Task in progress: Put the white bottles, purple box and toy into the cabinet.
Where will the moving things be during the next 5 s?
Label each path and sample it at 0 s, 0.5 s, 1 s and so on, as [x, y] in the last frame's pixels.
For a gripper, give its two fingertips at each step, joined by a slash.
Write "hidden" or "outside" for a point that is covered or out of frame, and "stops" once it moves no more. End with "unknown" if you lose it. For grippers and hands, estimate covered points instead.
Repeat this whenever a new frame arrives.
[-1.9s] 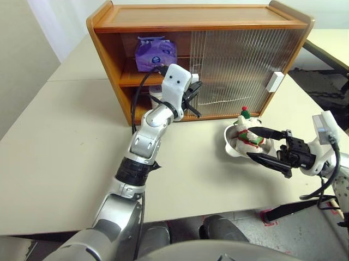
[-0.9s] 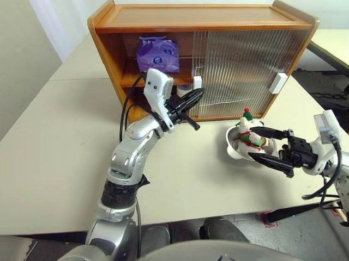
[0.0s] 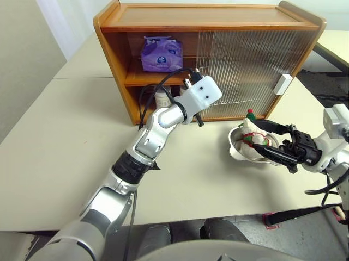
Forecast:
ribbed glass sliding door: [235, 74] [235, 74] [235, 74] [235, 74] [235, 74] [235, 74] [231, 74] [217, 74] [199, 74] [183, 74] [167, 74]
left gripper: [214, 90]/[216, 92] [208, 87]/[210, 89] [202, 85]/[204, 88] [210, 85]/[213, 87] [220, 86]/[222, 87] [210, 84]/[213, 86] [201, 83]/[203, 84] [187, 80]/[189, 82] [169, 80]/[172, 82] [153, 82]/[155, 83] [136, 83]/[138, 85]
right gripper: [251, 121]/[252, 145] [251, 123]/[251, 146] [251, 123]/[251, 146] [255, 119]/[253, 142] [260, 116]/[257, 141] [260, 117]/[258, 142] [260, 117]/[259, 143] [260, 117]/[259, 144] [260, 117]/[260, 144] [259, 116]/[259, 143] [258, 115]/[258, 141]

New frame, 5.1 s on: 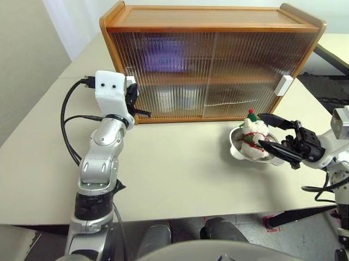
cracked ribbed glass sliding door: [252, 74] [252, 74] [252, 74] [252, 74] [248, 74] [233, 74] [209, 74] [183, 74] [170, 74] [175, 74] [173, 73]
left gripper: [135, 83]/[137, 85] [147, 99]/[154, 111] [159, 115]/[170, 137] [162, 123]/[175, 149] [156, 119]/[170, 146] [153, 120]/[167, 147] [153, 121]/[166, 147] [153, 122]/[166, 148] [155, 122]/[168, 148] [155, 119]/[169, 146] [157, 118]/[170, 145]
right gripper: [257, 115]/[258, 141] [279, 101]/[279, 117] [301, 87]/[299, 93] [303, 78]/[301, 79] [290, 82]/[288, 84] [276, 83]/[274, 85] [252, 82]/[251, 84] [227, 80]/[225, 82] [214, 79]/[212, 81] [246, 95]/[242, 103] [252, 110]/[241, 118]

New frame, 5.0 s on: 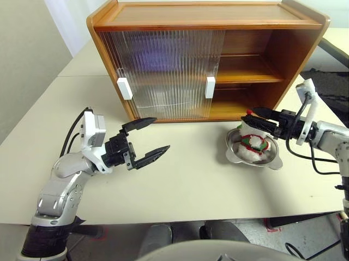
white Christmas plush toy: [253, 139] [253, 139] [253, 139] [252, 135] [257, 116] [262, 96] [262, 71] [257, 52] [257, 52] [257, 53] [252, 53]
right gripper: [252, 110]/[241, 118] [251, 117]/[240, 127] [252, 117]/[241, 128] [249, 115]/[239, 122] [257, 93]/[250, 98] [266, 71]/[261, 74] [273, 47]/[269, 49] [274, 32]/[270, 34] [275, 30]/[272, 34] [279, 32]/[267, 36] [289, 55]/[267, 53]

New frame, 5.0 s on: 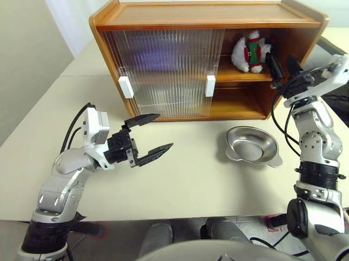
steel bowl with handles: [254, 147] [254, 147] [254, 147] [254, 147] [254, 147] [252, 146] [246, 130] [236, 110] [240, 106] [242, 101] [238, 98]
right gripper: [289, 55]/[267, 53] [276, 61]/[256, 68] [292, 116]/[286, 125] [288, 143]/[284, 147] [276, 162]/[275, 164] [271, 158]/[270, 159] [271, 135]/[269, 136] [258, 114]/[256, 115] [261, 109]/[260, 110] [261, 104]/[259, 106] [255, 102]/[252, 103]

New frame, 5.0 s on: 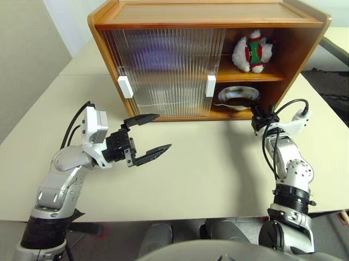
cracked ribbed glass sliding door: [173, 73] [173, 73] [173, 73] [173, 73] [173, 73] [173, 73] [173, 73] [189, 72] [216, 72] [231, 71] [245, 71]
left gripper: [159, 115]/[171, 144] [160, 115]/[172, 145] [159, 115]/[171, 145] [157, 117]/[169, 146] [154, 119]/[166, 148] [152, 121]/[164, 149] [152, 120]/[164, 148] [152, 116]/[165, 144] [153, 116]/[165, 144] [150, 116]/[162, 145] [147, 117]/[160, 145]
right gripper: [255, 102]/[252, 103] [251, 98]/[249, 99] [254, 96]/[250, 97] [232, 97]/[229, 99] [211, 99]/[209, 101] [190, 98]/[188, 100] [191, 88]/[189, 90] [213, 83]/[211, 85] [240, 82]/[238, 84] [250, 83]/[245, 85] [260, 83]/[253, 86]

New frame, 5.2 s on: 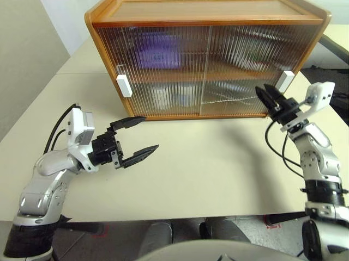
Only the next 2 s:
left gripper: [146, 117]/[159, 145] [115, 127]/[131, 147] [67, 130]/[90, 138] [15, 119]/[46, 116] [35, 105]/[65, 107]
right gripper: [264, 84]/[256, 86] [284, 107]/[273, 113] [308, 109]/[300, 114] [323, 94]/[318, 95] [318, 95]/[314, 95]

